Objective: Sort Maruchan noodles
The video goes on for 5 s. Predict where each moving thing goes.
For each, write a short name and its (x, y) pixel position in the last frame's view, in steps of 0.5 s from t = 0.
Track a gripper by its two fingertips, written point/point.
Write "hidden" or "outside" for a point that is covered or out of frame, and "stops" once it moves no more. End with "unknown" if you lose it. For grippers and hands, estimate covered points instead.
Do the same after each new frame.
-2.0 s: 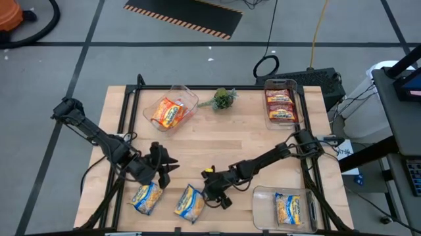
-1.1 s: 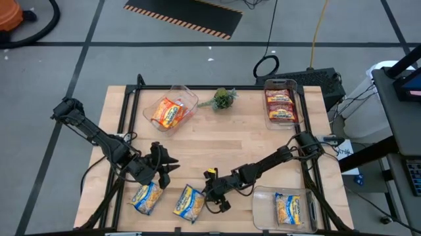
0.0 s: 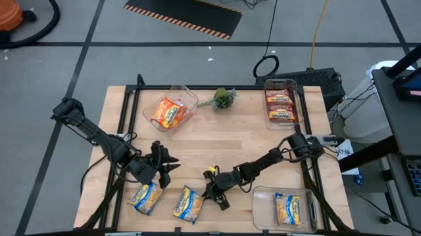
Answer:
blue Maruchan noodle packet: (189, 205) (193, 202) (206, 195) (225, 200) (245, 207) (258, 210) (267, 208) (276, 207) (272, 212) stops
robot's left gripper: (179, 161)/(180, 165) (179, 160)/(181, 165) (179, 161)/(181, 165) (180, 161)/(181, 165) (182, 155)/(183, 160) (184, 145)/(186, 149) (184, 148)/(186, 152) (183, 151)/(185, 155) (184, 148)/(186, 152) (183, 153)/(185, 157) (178, 176)/(179, 180)
robot's right gripper: (204, 200)/(203, 198) (204, 199)/(204, 199) (216, 195)/(216, 195) (241, 211)/(241, 211) (259, 210)/(259, 210) (278, 214)/(278, 214) (290, 211)/(290, 211) (288, 206)/(288, 206) (288, 210)/(288, 208) (285, 212)/(284, 208) (269, 193)/(268, 188)

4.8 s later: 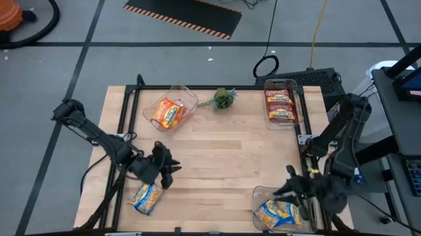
blue Maruchan noodle packet: (147, 197) (147, 197) (147, 197) (147, 197) (148, 196) (153, 196) stops
robot's left gripper: (180, 163)/(182, 168) (172, 186)/(173, 190) (154, 187)/(157, 191) (140, 185)/(143, 188) (144, 181)/(148, 183) (156, 178)/(159, 181) (159, 186)/(161, 190) (143, 198)/(143, 203) (132, 200)/(134, 206) (133, 180)/(134, 192) (137, 183)/(137, 192)
robot's right gripper: (275, 199)/(274, 195) (264, 184)/(263, 179) (258, 182)/(257, 177) (255, 179)/(254, 175) (254, 181)/(253, 176) (253, 181)/(252, 177) (254, 184)/(253, 179) (252, 186)/(251, 181) stops

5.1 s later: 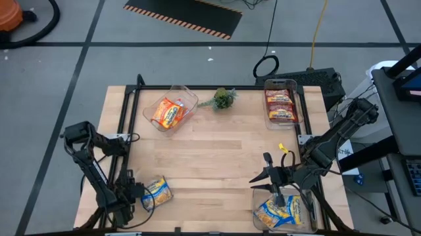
blue Maruchan noodle packet: (156, 193) (157, 194) (162, 193) (171, 191) (184, 194) (199, 201) (204, 198) (208, 185) (212, 172) (215, 168) (219, 165)
robot's left gripper: (137, 184)/(137, 193) (142, 188)/(142, 196) (146, 190)/(146, 198) (155, 190)/(155, 191) (173, 188)/(173, 188) (188, 189)/(188, 189) (197, 189)/(197, 189) (202, 169)/(202, 169) (205, 161)/(205, 161) (208, 151)/(208, 151) (211, 151)/(211, 151)
robot's right gripper: (251, 187)/(250, 182) (250, 186)/(250, 182) (250, 186)/(249, 182) (246, 182)/(245, 177) (232, 187)/(231, 182) (228, 199)/(228, 195) (233, 207)/(234, 204) (224, 197)/(228, 186) (228, 183)/(232, 170) (228, 177)/(229, 166) (226, 175)/(227, 163)

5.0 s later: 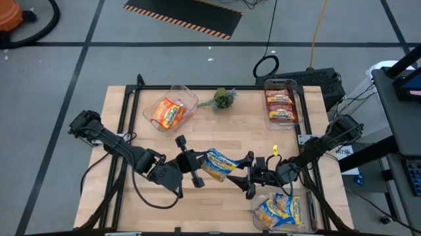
blue Maruchan noodle packet: (219, 165) (221, 168) (222, 168) (223, 168) (224, 168) (241, 182) (266, 196) (271, 198) stops
robot's left gripper: (211, 151)/(211, 151) (214, 154)/(214, 154) (215, 158)/(215, 158) (214, 160)/(215, 164) (208, 161)/(211, 172) (198, 168)/(200, 180) (195, 172)/(196, 184) (197, 166)/(199, 178) (198, 160)/(200, 171) (199, 157)/(201, 168) (199, 155)/(200, 166)
robot's right gripper: (226, 175)/(227, 163) (225, 169)/(226, 158) (224, 164)/(225, 159) (224, 165)/(225, 160) (228, 165)/(228, 160) (245, 178)/(244, 173) (271, 195)/(269, 191) (281, 201)/(279, 197) (280, 197)/(278, 192) (278, 195)/(275, 187) (280, 196)/(276, 186)

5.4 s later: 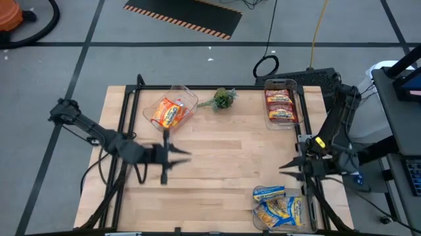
robot's left gripper: (193, 155)/(193, 160) (179, 138)/(179, 143) (180, 143)/(180, 143) (176, 134)/(176, 134) (176, 135)/(176, 136) (171, 134)/(171, 134) (168, 139)/(168, 139) (166, 139)/(166, 139) (166, 134)/(166, 134) stops
robot's right gripper: (281, 172)/(280, 168) (278, 159)/(278, 158) (269, 157)/(269, 157) (268, 154)/(268, 154) (265, 156)/(265, 156) (263, 154)/(263, 154) (261, 149)/(261, 149) (261, 149)/(261, 149) (263, 146)/(263, 146) (265, 145)/(265, 145) (263, 140)/(263, 140)

